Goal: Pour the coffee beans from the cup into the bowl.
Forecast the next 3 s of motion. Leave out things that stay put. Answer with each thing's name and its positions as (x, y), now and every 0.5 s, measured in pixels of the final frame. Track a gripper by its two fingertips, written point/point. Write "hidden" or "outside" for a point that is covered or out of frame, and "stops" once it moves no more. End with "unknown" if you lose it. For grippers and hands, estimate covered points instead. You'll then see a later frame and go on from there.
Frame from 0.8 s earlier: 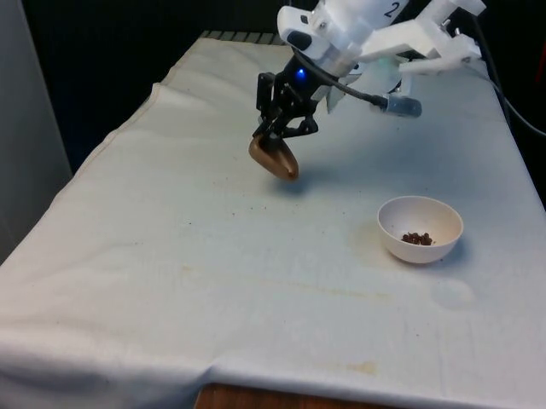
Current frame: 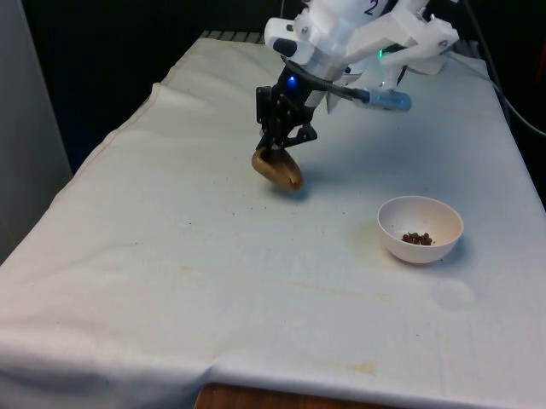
small brown wooden cup: (277, 168) (274, 171) (273, 173) (269, 185) stops
black robot gripper: (259, 153)/(267, 158) (256, 157)/(264, 161) (255, 158)/(264, 163) (250, 151)/(272, 170) (244, 131)/(278, 159) (242, 102)/(277, 132) (242, 79)/(277, 109)

